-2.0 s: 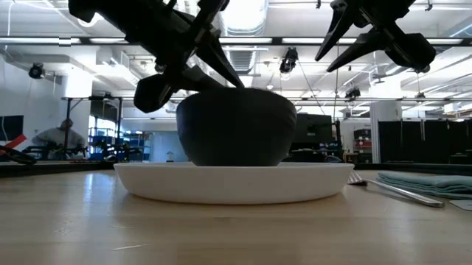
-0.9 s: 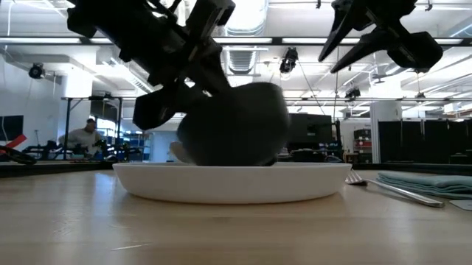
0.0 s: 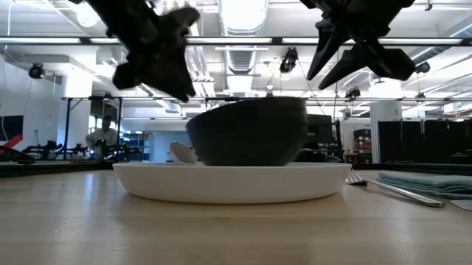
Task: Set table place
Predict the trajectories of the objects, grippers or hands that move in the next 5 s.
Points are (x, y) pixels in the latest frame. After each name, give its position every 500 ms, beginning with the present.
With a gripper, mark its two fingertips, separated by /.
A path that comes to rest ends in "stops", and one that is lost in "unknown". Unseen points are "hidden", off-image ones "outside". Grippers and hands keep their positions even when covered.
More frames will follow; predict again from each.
dark gray bowl: (248, 135) (256, 140) (257, 141) (265, 142) (281, 143) (285, 144) (285, 144) (285, 144) (283, 144) (278, 144) (266, 142)
white plate: (232, 183) (232, 183) (232, 183) (247, 181) (272, 179) (277, 178) (277, 178) (277, 178) (274, 178) (265, 179) (248, 180)
metal spoon: (194, 158) (194, 158) (194, 158) (196, 157) (199, 156) (200, 141) (201, 113) (202, 91) (202, 85) (202, 85) (187, 101)
robot's left gripper: (189, 101)/(194, 97) (184, 150)/(196, 144) (195, 155)/(209, 148) (198, 169)/(207, 164) (210, 163)/(210, 162) (211, 153)/(212, 152) (214, 116)/(215, 115) (212, 94)/(212, 93) (212, 90)/(212, 89) (211, 90)/(212, 90) (203, 101)/(204, 100)
robot's right gripper: (310, 81)/(319, 89) (308, 83)/(316, 89) (308, 84)/(317, 90) (311, 86)/(320, 92) (312, 87)/(321, 93) (315, 89)/(323, 95) (362, 130)/(362, 130) (355, 157)/(355, 157) (346, 170)/(346, 170) (330, 177)/(330, 177) (341, 173)/(341, 173)

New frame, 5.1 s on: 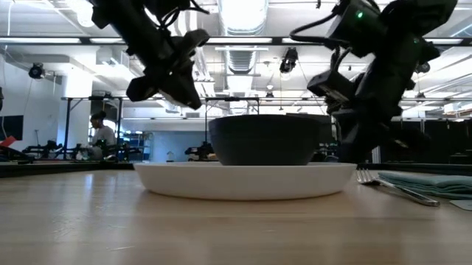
dark gray bowl: (264, 142) (263, 142) (255, 142) (238, 141) stops
metal spoon: (184, 104) (176, 119) (171, 119) (174, 104) (169, 126) (135, 170) (133, 170) (132, 170) (133, 170) (143, 147) (168, 91)
robot's left gripper: (198, 106)/(199, 105) (192, 118)/(193, 118) (184, 130)/(184, 129) (185, 128)/(186, 127) (211, 86)/(211, 86) (174, 109)/(174, 109) (148, 143)/(156, 143) (140, 163)/(149, 166) (142, 170)/(145, 172) (138, 173)/(138, 173) (154, 144)/(154, 144)
robot's right gripper: (339, 169)/(339, 169) (315, 141)/(315, 141) (291, 148)/(291, 148) (272, 140)/(272, 140) (276, 132)/(276, 132) (277, 128)/(277, 128) (280, 129)/(280, 129) (280, 128)/(280, 128) (280, 128)/(280, 128) (281, 128)/(281, 128) (289, 129)/(290, 129)

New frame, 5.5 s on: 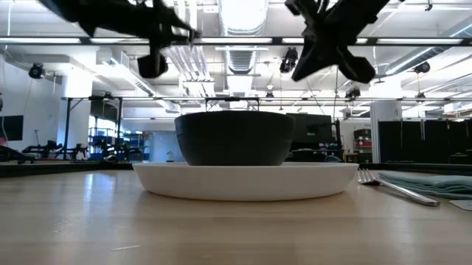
metal spoon: (191, 38) (194, 9) (207, 3) hidden hidden hidden hidden (237, 1) (238, 7) (240, 19) (240, 56)
robot's left gripper: (200, 39)/(200, 39) (197, 8)/(197, 8) outside outside outside outside outside outside (235, 14)/(234, 8) (228, 41)/(221, 13) (180, 22)/outside
robot's right gripper: (294, 81)/(294, 81) (258, 39)/(259, 40) (232, 1)/(237, 18) outside/(229, 9) outside outside outside outside (221, 4)/(222, 4) (224, 12)/(224, 12) (223, 47)/(224, 48)

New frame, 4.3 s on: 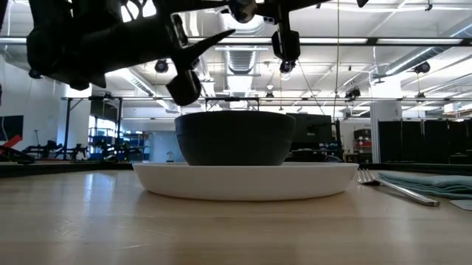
metal spoon: (238, 10) (244, 37) (233, 95) (215, 98) (211, 113) (211, 128) stops
robot's left gripper: (234, 28)/(229, 7) (197, 42)/(187, 9) outside outside outside outside outside outside outside outside outside
robot's right gripper: (222, 6)/(222, 7) (226, 34)/(226, 35) (210, 79)/(211, 80) (206, 97)/(207, 97) (212, 104)/(213, 105) (214, 108)/(219, 113) (210, 95)/(216, 101) outside/(213, 7) outside outside outside/(296, 6)

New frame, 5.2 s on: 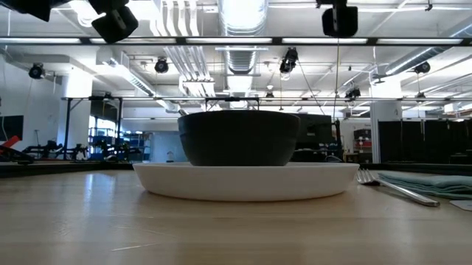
metal fork: (395, 188) (395, 188) (395, 188) (395, 188) (391, 188) (387, 187) (385, 187) (381, 187) (374, 186) (368, 186) (368, 186)
robot's right gripper: outside (360, 85)/(361, 86) (394, 149)/(394, 149) (389, 166)/(389, 166) (381, 180)/(381, 180) (354, 176)/(354, 176) (365, 179)/(365, 179) (380, 188)/(380, 188) (353, 185)/(353, 185) (363, 190)/(363, 190) (371, 183)/(371, 183)

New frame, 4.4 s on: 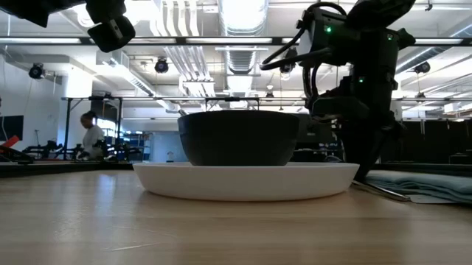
folded teal napkin: (422, 185) (427, 186) (431, 186) (435, 186) stops
robot's left gripper: outside outside outside outside outside outside outside (92, 50)/(72, 24) (74, 104)/(60, 80) stops
robot's right gripper: (360, 188)/(360, 188) (368, 183)/(368, 183) (389, 186)/(389, 186) (362, 152)/(362, 152) (322, 14)/(322, 14) outside outside outside (403, 45)/(403, 45) (403, 55)/(403, 55) (403, 55)/(403, 55)

